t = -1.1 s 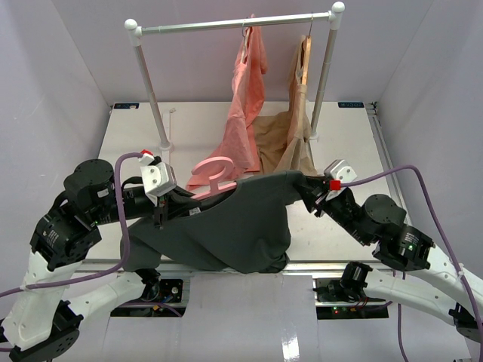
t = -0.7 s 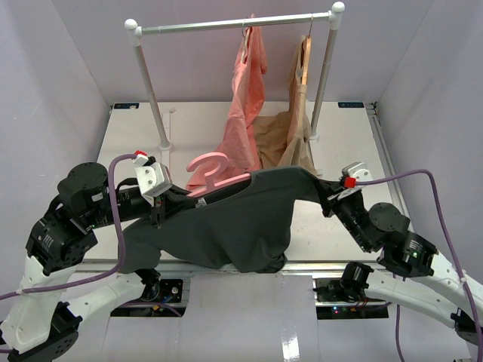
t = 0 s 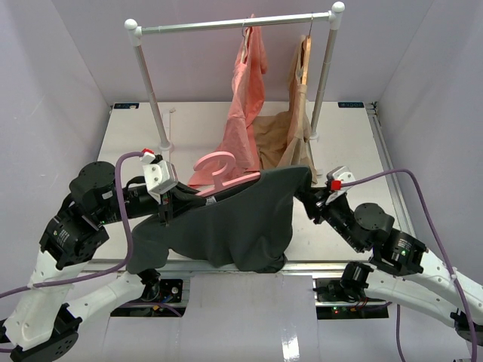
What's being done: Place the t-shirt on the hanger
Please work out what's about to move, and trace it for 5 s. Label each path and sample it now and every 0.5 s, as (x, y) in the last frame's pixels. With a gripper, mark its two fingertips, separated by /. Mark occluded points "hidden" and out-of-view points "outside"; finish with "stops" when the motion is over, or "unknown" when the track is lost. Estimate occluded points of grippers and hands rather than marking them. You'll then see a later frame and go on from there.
dark grey t-shirt: (225, 224) (226, 223) (223, 234) (232, 236) (251, 226) (248, 210) (248, 210) (248, 211) (227, 200) (207, 194) (197, 192)
pink plastic hanger: (221, 187) (222, 186) (228, 197) (237, 203) (243, 189) (249, 168) (244, 173) (240, 175) (214, 155) (186, 146) (177, 142)
robot's left gripper: (206, 198)/(206, 198) (207, 195)/(207, 195) (214, 207)/(214, 207) (221, 211)/(221, 211) (190, 166)/(200, 182) (179, 167)/(191, 178) (179, 168)/(191, 184) (190, 167)/(201, 184) (206, 185)/(216, 197) (178, 182)/(192, 191) (169, 188)/(184, 193)
robot's right gripper: (298, 192)/(304, 188) (293, 206)/(305, 189) (253, 196)/(262, 165) (226, 182)/(227, 179) (236, 171)/(237, 170) (249, 155)/(249, 154) (239, 146)/(239, 145) (236, 152)/(237, 150) (213, 123)/(214, 123) (176, 120)/(177, 119) (171, 115)/(173, 115)

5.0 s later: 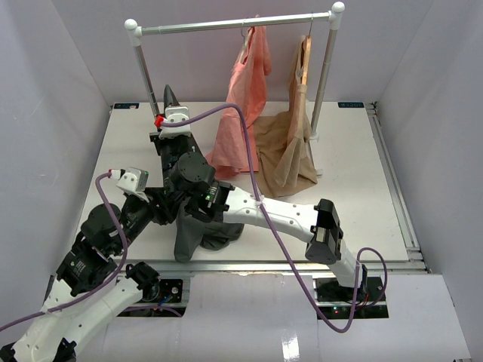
dark grey t-shirt: (196, 192) (196, 189) (195, 194) (195, 194) (194, 183) (193, 165) (193, 146) (192, 133) (196, 134) stops
pink plastic hanger: (177, 142) (184, 139) (188, 140) (189, 140) (186, 124) (186, 93) (186, 68) (186, 56) (191, 61) stops
robot's left gripper: (169, 188)/(183, 193) (179, 191)/(182, 192) (177, 194)/(178, 194) (175, 190)/(176, 190) (173, 166)/(174, 166) (179, 130)/(179, 130) (179, 104)/(179, 104) (179, 93)/(179, 93) (176, 98)/(184, 98) (153, 107)/(184, 111) (201, 167)/(219, 177)
robot's right gripper: (172, 115)/(173, 115) (175, 120)/(176, 120) (175, 123)/(185, 123) (184, 120)/(220, 115) (245, 125)/(279, 118) (310, 152)/(336, 144) (304, 159)/(330, 150) (308, 162)/(332, 153) (310, 162)/(334, 153) (299, 167)/(326, 160) (289, 187)/(317, 181)

